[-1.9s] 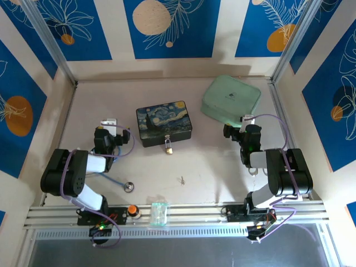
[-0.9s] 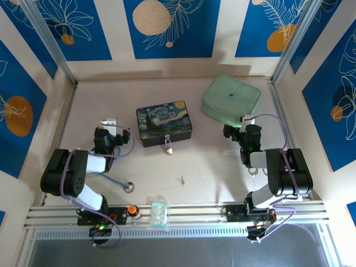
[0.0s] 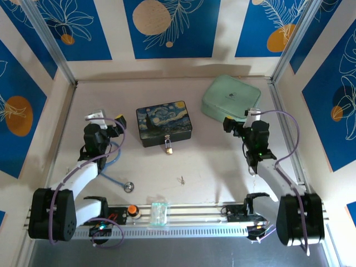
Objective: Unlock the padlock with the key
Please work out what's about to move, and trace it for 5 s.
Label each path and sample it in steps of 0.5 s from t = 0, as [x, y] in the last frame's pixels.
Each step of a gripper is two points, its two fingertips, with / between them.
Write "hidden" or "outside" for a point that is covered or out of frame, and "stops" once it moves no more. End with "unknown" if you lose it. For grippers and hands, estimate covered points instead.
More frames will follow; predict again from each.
small metal key: [182, 181] [182, 181] [182, 181] hidden hidden hidden hidden hidden hidden [178, 170] [176, 169]
robot's left gripper: [101, 120]/[119, 116] [127, 127]/[140, 122] [133, 138]/[147, 134] [144, 154]/[158, 149] [143, 157]/[158, 152] [142, 157]/[157, 152] [141, 158]/[156, 153] [147, 158]/[161, 153] [155, 161]/[164, 154] [168, 163]/[174, 156] [175, 161]/[179, 157]
robot's right gripper: [229, 117]/[248, 119] [216, 130]/[233, 133] [188, 166]/[201, 164] [178, 177]/[188, 174] [181, 181]/[188, 178] [181, 184]/[187, 181] [184, 182]/[186, 182] [184, 179]/[184, 179] [184, 175]/[185, 175] [180, 172]/[180, 172] [178, 172]/[178, 172]

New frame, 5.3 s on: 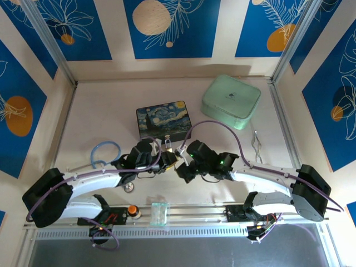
small metal key: [175, 168] [175, 167] [174, 156] [171, 144] [170, 142] [168, 142] [171, 143] [179, 146] [185, 153] [186, 154] [184, 156]
robot's left gripper: [175, 162]/[178, 159] [176, 162]/[176, 162] [173, 151]/[173, 151] [171, 137]/[171, 137] [169, 134]/[169, 134] [169, 135]/[169, 135] [167, 136]/[168, 134] [160, 142]/[174, 139] [161, 152]/[171, 152] [163, 149]/[171, 149] [166, 149]/[170, 149]
robot's right gripper: [178, 171]/[178, 171] [178, 169]/[178, 169] [174, 152]/[187, 151] [173, 146]/[175, 147] [173, 142]/[174, 142] [170, 142]/[171, 142] [171, 142]/[171, 142] [182, 148]/[182, 148] [188, 154]/[188, 154] [188, 156]/[188, 156] [186, 157]/[186, 157]

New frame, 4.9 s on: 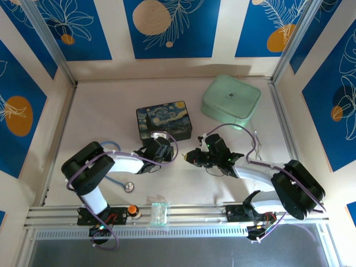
small metal key: [184, 156] [182, 156] [182, 155] [180, 155] [177, 153] [177, 152] [177, 151] [177, 149] [177, 148] [178, 148] [181, 154]
robot's left gripper: [166, 149]/[170, 149] [168, 148]/[169, 148] [168, 150]/[169, 150] [171, 149]/[171, 148] [171, 149]/[171, 148] [171, 148]/[171, 147] [171, 148]/[171, 147] [172, 147]/[172, 147] [173, 146]/[173, 145] [173, 145]/[174, 144] [176, 150]/[176, 150]
robot's right gripper: [186, 157]/[187, 157] [184, 157]/[184, 157] [184, 156]/[185, 156] [181, 157]/[181, 157] [179, 154]/[179, 154] [178, 153]/[178, 153] [178, 152]/[178, 152] [177, 149]/[177, 149] [177, 147]/[177, 147] [177, 146]/[178, 146] [180, 151]/[182, 154]

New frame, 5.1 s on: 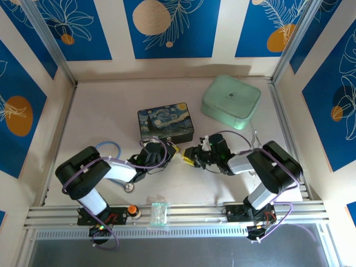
small metal key: [182, 155] [181, 156] [180, 157] [180, 156] [182, 155] [180, 157] [176, 160] [170, 162] hidden hidden hidden
brass padlock: [175, 147] [175, 148] [175, 149] [175, 149] [176, 149] [174, 151] [172, 153] [167, 154] hidden hidden hidden
robot's left gripper: [176, 150]/[176, 150] [176, 151]/[176, 151] [176, 153]/[176, 152] [176, 153]/[176, 153] [178, 151]/[178, 151] [175, 154]/[175, 154] [172, 157]/[172, 156] [165, 158]/[165, 158] [159, 157]/[163, 156] [154, 156]/[158, 156] [152, 158]/[158, 159]
robot's right gripper: [182, 155]/[185, 158] [179, 156]/[190, 152] [179, 159]/[182, 155] [180, 157]/[180, 157] [181, 157]/[181, 156] [184, 155]/[186, 154] [185, 153]/[190, 151] [187, 150]/[193, 148] [190, 148]/[197, 147] [191, 148]/[198, 147] [194, 149]/[201, 148]

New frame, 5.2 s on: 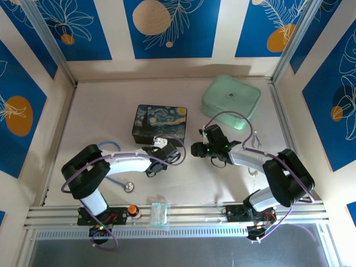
robot's left gripper: [153, 157]/[159, 159] [156, 158]/[162, 160] [149, 148]/[169, 149] [134, 140]/[152, 136] [127, 135]/[145, 130] [125, 134]/[144, 130] [124, 134]/[143, 129] [123, 130]/[142, 126] [124, 125]/[142, 121] [123, 122]/[142, 118] [125, 123]/[141, 120]
robot's right gripper: [194, 149]/[201, 149] [194, 150]/[201, 149] [182, 151]/[198, 149] [159, 155]/[171, 151] [158, 155]/[168, 153] [156, 153]/[165, 151] [156, 152]/[162, 151] [154, 156]/[161, 154] [154, 155]/[162, 153] [153, 153]/[160, 152] [156, 151]/[158, 151]

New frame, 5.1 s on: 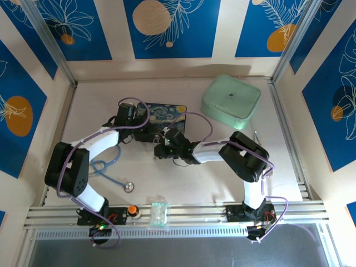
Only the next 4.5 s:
small metal key: [155, 157] [162, 157] [170, 157] [176, 157] [177, 156] [178, 155] [179, 154] [179, 151] [184, 147] [187, 148]
brass padlock: [157, 148] [163, 148] [171, 149] [177, 149] [178, 148] [179, 146] [180, 145] [181, 143] [186, 140] [189, 142]
Starry Night tin box: [160, 123] [162, 124] [166, 127] [168, 129] [168, 129] [168, 128] [169, 128] [169, 127] [169, 127] [165, 124]
robot's left gripper: [127, 123]/[141, 121] [135, 134]/[146, 132] [147, 121]/[161, 130] [165, 131]/[173, 145] [166, 136]/[171, 145] [167, 135]/[172, 144] [168, 135]/[172, 143] [169, 135]/[173, 142] [169, 135]/[173, 142] [163, 131]/[171, 146]
robot's right gripper: [157, 151]/[158, 151] [164, 149]/[165, 149] [173, 151]/[174, 151] [180, 152]/[181, 153] [181, 151]/[182, 151] [182, 149]/[182, 149] [183, 147]/[184, 147] [183, 145]/[184, 146] [187, 138]/[188, 139] [190, 143]/[191, 144]

